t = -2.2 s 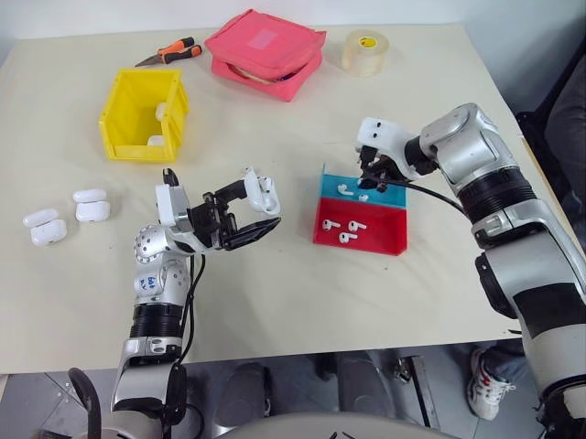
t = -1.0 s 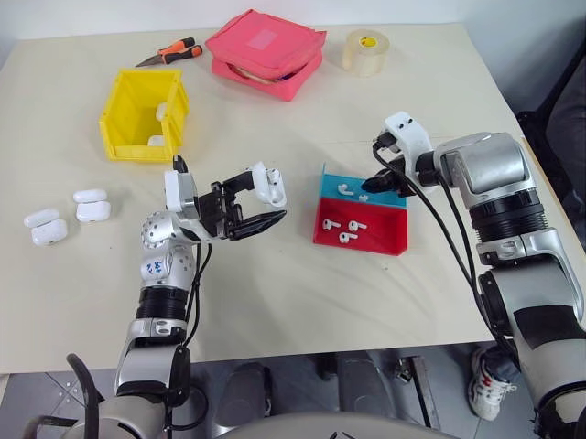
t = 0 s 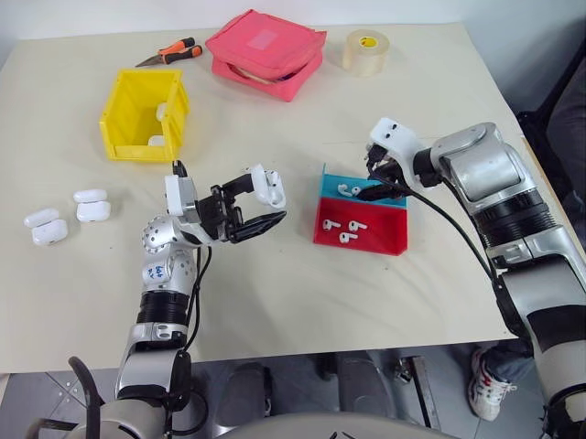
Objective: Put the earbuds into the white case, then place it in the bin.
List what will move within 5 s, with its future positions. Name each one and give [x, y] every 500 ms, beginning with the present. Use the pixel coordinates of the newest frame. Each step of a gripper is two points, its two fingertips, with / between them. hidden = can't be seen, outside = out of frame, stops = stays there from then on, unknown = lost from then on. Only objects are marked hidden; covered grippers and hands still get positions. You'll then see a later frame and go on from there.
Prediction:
white earbud charging case: [268, 187] [268, 187] [266, 189] [269, 189] [282, 187] [296, 185] [302, 186] [301, 187] [302, 187] [302, 190] [303, 197]
white earbud: [358, 191] [358, 193] [357, 192] [356, 177] [343, 164] [316, 180] [303, 193] [303, 187] [310, 176] [307, 183] [304, 197]
left gripper: [267, 175]/[287, 213] [267, 174]/[287, 212] [265, 177]/[284, 215] [269, 176]/[286, 215] [283, 173]/[296, 215] [298, 171]/[310, 213] [304, 173]/[313, 216] [304, 173]/[314, 217] [304, 173]/[315, 216] [305, 176]/[316, 219] [306, 182]/[318, 226]
right gripper: [361, 189]/[356, 196] [361, 188]/[354, 198] [357, 188]/[353, 196] [355, 172]/[351, 181] [342, 159]/[338, 170] [318, 175]/[313, 186] [303, 189]/[296, 198] [305, 183]/[298, 193] [313, 172]/[306, 181] [308, 179]/[301, 188] [305, 194]/[297, 204]

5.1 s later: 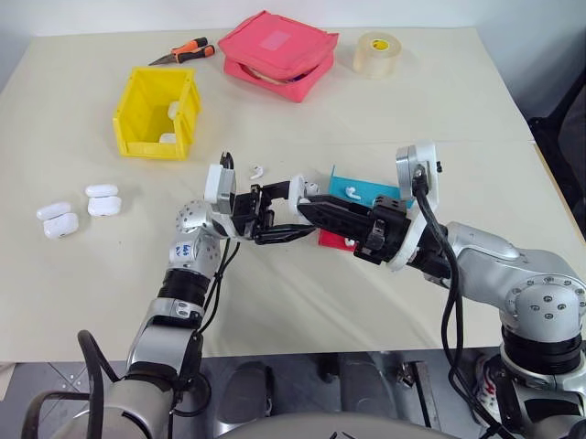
white earbud charging case: [303, 198] [304, 199] [303, 199] [297, 195] [294, 193] [298, 191] [305, 188] [293, 178] [296, 184] [302, 194] [300, 193]
white earbud: [303, 200] [306, 203] [308, 203] [303, 195] [302, 180] [307, 173] [313, 170] [301, 158] [305, 164] [312, 174] [310, 174]
left gripper: [307, 184]/[318, 227] [307, 185]/[317, 228] [306, 184]/[315, 227] [299, 182]/[310, 223] [296, 181]/[309, 220] [299, 178]/[312, 220] [305, 176]/[317, 218] [293, 166]/[309, 208] [296, 171]/[310, 215] [302, 179]/[315, 225] [300, 178]/[313, 222]
right gripper: [304, 197]/[297, 207] [308, 198]/[301, 208] [309, 199]/[302, 208] [304, 193]/[295, 204] [304, 188]/[294, 202] [313, 184]/[298, 204] [323, 185]/[308, 208] [332, 190]/[318, 212] [360, 180]/[344, 201] [348, 141]/[330, 160] [331, 134]/[315, 157]

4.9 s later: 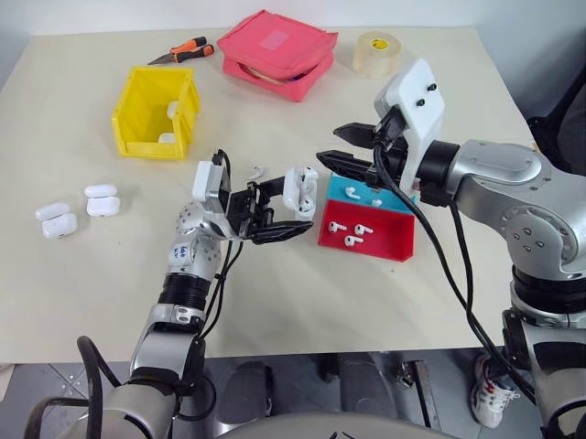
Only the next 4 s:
white earbud charging case: [300, 193] [299, 191] [298, 190] [301, 192] [318, 196] [311, 174] [296, 140] [183, 78] [163, 110]
left gripper: [300, 178]/[313, 223] [299, 177]/[313, 219] [299, 177]/[312, 219] [304, 178]/[311, 219] [320, 178]/[325, 218] [309, 155]/[318, 196] [289, 123]/[307, 163] [171, 72]/[203, 90] [134, 91]/[175, 97]
right gripper: [333, 132]/[316, 155] [324, 145]/[312, 168] [319, 140]/[304, 166] [345, 151]/[335, 166] [300, 168]/[296, 175] [315, 178]/[313, 184] [353, 172]/[352, 177] [376, 144]/[361, 203] [368, 142]/[353, 197]

